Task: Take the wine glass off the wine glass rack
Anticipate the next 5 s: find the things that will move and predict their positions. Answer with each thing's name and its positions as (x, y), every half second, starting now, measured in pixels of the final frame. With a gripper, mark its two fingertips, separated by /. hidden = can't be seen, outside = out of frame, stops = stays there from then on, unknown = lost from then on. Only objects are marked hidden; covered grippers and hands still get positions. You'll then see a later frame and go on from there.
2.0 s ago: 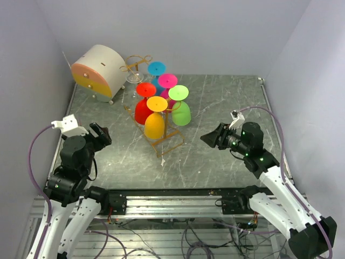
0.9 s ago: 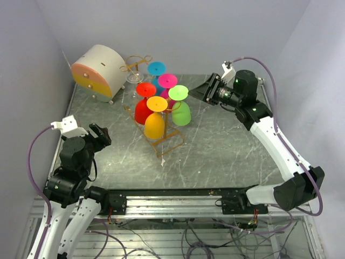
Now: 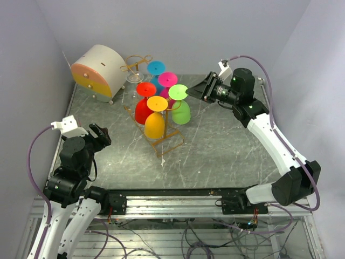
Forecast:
green wine glass: (180, 107) (180, 107) (183, 98) (184, 98) (187, 92) (201, 89) (202, 107) (210, 114) (196, 100) (197, 101) (171, 110)
robot's left gripper: (90, 134)/(105, 128) (90, 134)/(105, 128) (90, 134)/(105, 128) (90, 134)/(106, 128) (90, 134)/(106, 128) (90, 134)/(106, 128) (104, 134)/(117, 130) (120, 139)/(128, 134) (120, 139)/(127, 133) (127, 139)/(129, 132) (134, 142)/(133, 132)
robot's right gripper: (187, 91)/(189, 92) (185, 89)/(187, 91) (185, 88)/(186, 88) (188, 85)/(188, 85) (192, 79)/(193, 80) (203, 79)/(204, 79) (198, 107)/(198, 107) (204, 119)/(204, 119) (177, 116)/(178, 115) (176, 131)/(176, 130) (156, 143)/(157, 142)

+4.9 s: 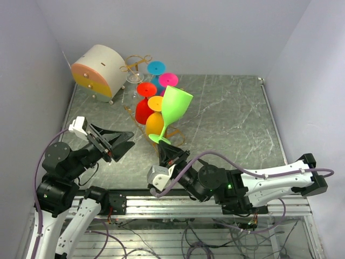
green wine glass: (172, 110) (163, 112) (154, 115) (151, 121) (150, 124) (154, 133) (155, 139) (153, 143) (152, 143) (153, 149) (154, 148)
robot's left gripper: (133, 142)/(132, 132) (135, 143)/(134, 134) (135, 145)/(134, 140) (137, 144)/(137, 144) (132, 141)/(132, 141) (131, 141)/(131, 141) (129, 143)/(129, 143) (130, 146)/(130, 146) (128, 146)/(128, 146) stops
robot's right gripper: (158, 142)/(158, 141) (143, 147)/(143, 146) (137, 148)/(137, 148) (142, 153)/(143, 151) (179, 148)/(188, 140) (220, 122)/(233, 116) (191, 135)/(207, 124) (165, 159)/(177, 141) (163, 151)/(171, 137) (172, 138)/(182, 127) (164, 144)/(172, 133)

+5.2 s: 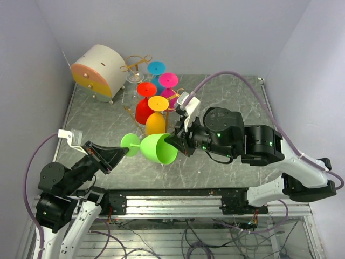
green wine glass: (154, 147) (171, 92) (214, 62) (227, 85) (221, 103) stops
pink wine glass: (169, 93) (169, 93) (169, 93) (169, 93) (169, 93) (169, 93) (169, 93) (169, 93) (169, 93) (172, 88) (174, 84)
robot's left gripper: (127, 147)/(127, 147) (114, 138)/(119, 138) (102, 135)/(107, 134) (102, 135)/(107, 134) (102, 135)/(108, 134) (102, 136)/(107, 134) stops
robot's right gripper: (166, 138)/(166, 137) (187, 86)/(188, 85) (243, 45)/(244, 46) (236, 92)/(236, 93) (231, 105)/(232, 105) (228, 99)/(232, 100) (211, 74)/(218, 76) (184, 78)/(188, 80) (176, 74)/(180, 75) (172, 79)/(174, 80) (172, 76)/(173, 76)

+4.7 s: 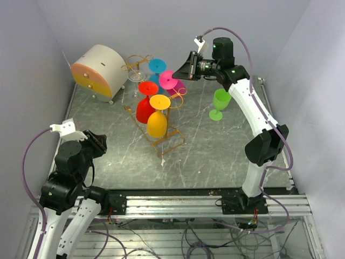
pink wine glass: (174, 85) (175, 83) (181, 78) (192, 63) (194, 53) (180, 59) (170, 70) (170, 78) (167, 94) (155, 114) (145, 128)
robot's left gripper: (99, 137)/(105, 135) (99, 137)/(105, 135) (99, 137)/(105, 135) (99, 134)/(109, 131) (136, 79)/(142, 72) (149, 92)/(150, 82) (148, 103)/(149, 94) (150, 103)/(150, 103) (146, 110)/(146, 110) (128, 126)/(128, 126) (118, 136)/(118, 136)
robot's right gripper: (172, 77)/(173, 77) (174, 74)/(175, 74) (179, 71)/(180, 71) (189, 60)/(190, 60) (191, 73)/(192, 72) (164, 92)/(164, 91) (155, 108)/(155, 107) (156, 111)/(157, 110) (178, 123)/(183, 116) (176, 133)/(179, 130) (177, 131)/(186, 121)

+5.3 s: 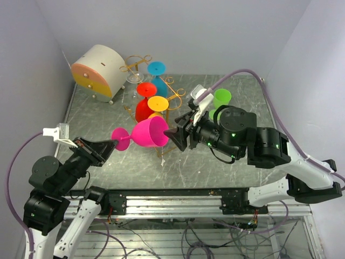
pink wine glass: (144, 133) (143, 136) (153, 118) (194, 72) (245, 50) (244, 95) (239, 105) stops
robot's left gripper: (116, 139)/(116, 139) (113, 142)/(113, 142) (114, 140)/(115, 140) (108, 130)/(113, 129) (99, 131)/(105, 129) (104, 136)/(110, 134) (102, 136)/(108, 134) stops
robot's right gripper: (165, 130)/(175, 119) (162, 122)/(169, 113) (157, 123)/(157, 122) (204, 55)/(205, 54) (264, 58)/(264, 58) (254, 101)/(254, 102) (248, 108)/(248, 108) (245, 105)/(248, 106) (232, 70)/(236, 72) (191, 59)/(194, 60) (170, 64)/(172, 65)

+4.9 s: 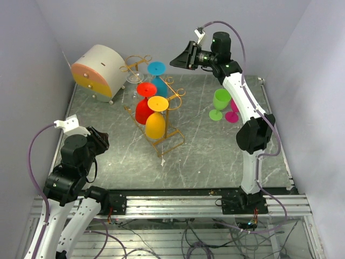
blue wine glass: (158, 81) (158, 81) (158, 78) (162, 72) (173, 65) (194, 57) (205, 63) (187, 77) (164, 88) (164, 92) (165, 96)
robot's left gripper: (101, 136)/(106, 133) (101, 136)/(106, 133) (101, 136)/(106, 133) (101, 136)/(106, 133) (100, 136)/(106, 133) (101, 136)/(108, 133) (120, 110)/(126, 105) (144, 113)/(144, 103) (141, 116)/(139, 106) (141, 120)/(140, 110) (142, 118)/(142, 118)
robot's right gripper: (170, 64)/(173, 65) (162, 65)/(164, 66) (160, 67)/(161, 67) (161, 64)/(162, 64) (173, 59)/(173, 59) (188, 57)/(188, 57) (213, 89)/(213, 89) (183, 100)/(183, 99) (156, 113)/(157, 112) (150, 128)/(151, 128) (148, 129)/(148, 128)

